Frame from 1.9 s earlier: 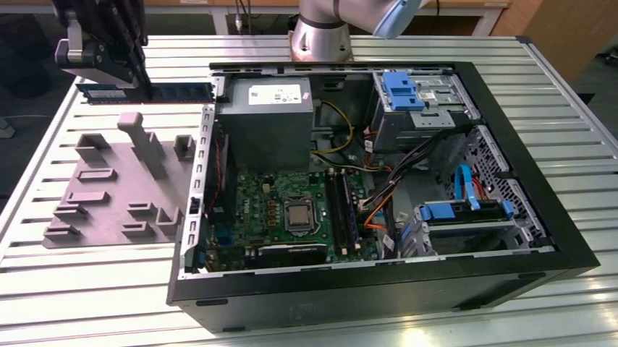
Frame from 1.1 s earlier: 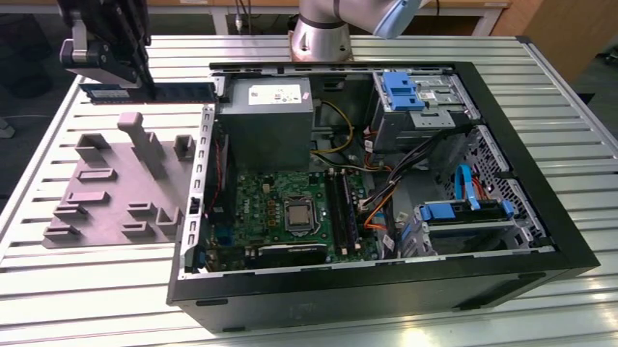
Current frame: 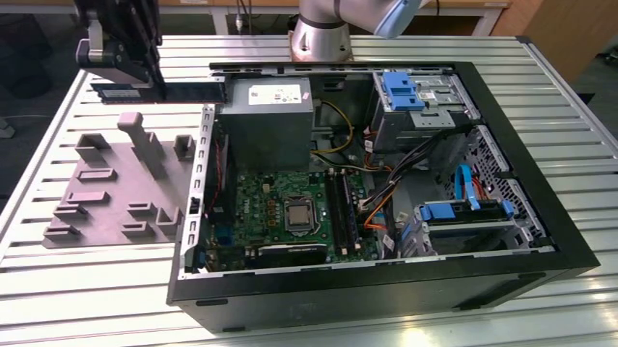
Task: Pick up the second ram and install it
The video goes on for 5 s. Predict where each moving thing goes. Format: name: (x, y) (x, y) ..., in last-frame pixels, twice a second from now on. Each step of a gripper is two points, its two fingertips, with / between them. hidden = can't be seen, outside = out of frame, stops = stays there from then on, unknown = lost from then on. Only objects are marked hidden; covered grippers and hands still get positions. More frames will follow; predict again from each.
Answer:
blue RAM stick: (160, 93) (167, 93) (173, 93) (179, 93) (185, 93) (191, 92) (196, 92) (201, 92) (207, 92) (211, 92) (216, 92)
gripper: (162, 107)/(161, 110) (168, 107)/(167, 110) (174, 107)/(173, 110) (180, 107)/(179, 109) (185, 106)/(184, 109) (190, 106)/(189, 109) (195, 106)/(195, 109) (200, 106)/(200, 109) (205, 106)/(205, 109) (210, 106)/(209, 109) (214, 106)/(214, 108)

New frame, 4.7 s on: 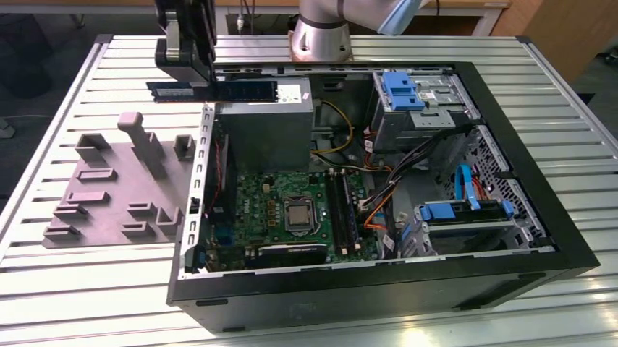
blue RAM stick: (213, 92) (218, 92) (221, 92) (222, 92) (223, 92) (226, 92) (231, 92) (235, 92) (239, 91) (245, 91) (251, 91)
gripper: (212, 106)/(211, 108) (216, 106)/(216, 108) (220, 105)/(219, 108) (220, 105)/(220, 108) (220, 105)/(220, 108) (224, 105)/(224, 108) (228, 105)/(228, 108) (232, 105)/(232, 108) (237, 105)/(236, 108) (243, 105)/(243, 107) (248, 105)/(248, 107)

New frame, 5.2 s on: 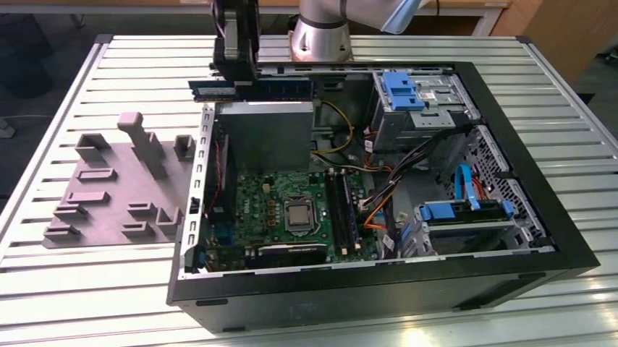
blue RAM stick: (253, 91) (258, 91) (259, 91) (260, 91) (263, 91) (267, 91) (279, 90) (290, 90) (303, 90) (308, 90) (310, 90)
gripper: (250, 105)/(250, 107) (255, 104)/(255, 107) (257, 104)/(256, 107) (257, 104)/(257, 107) (258, 104)/(258, 107) (263, 104)/(262, 107) (269, 104)/(269, 107) (284, 103)/(284, 106) (296, 103)/(296, 106) (301, 103)/(302, 106) (303, 103)/(303, 106)

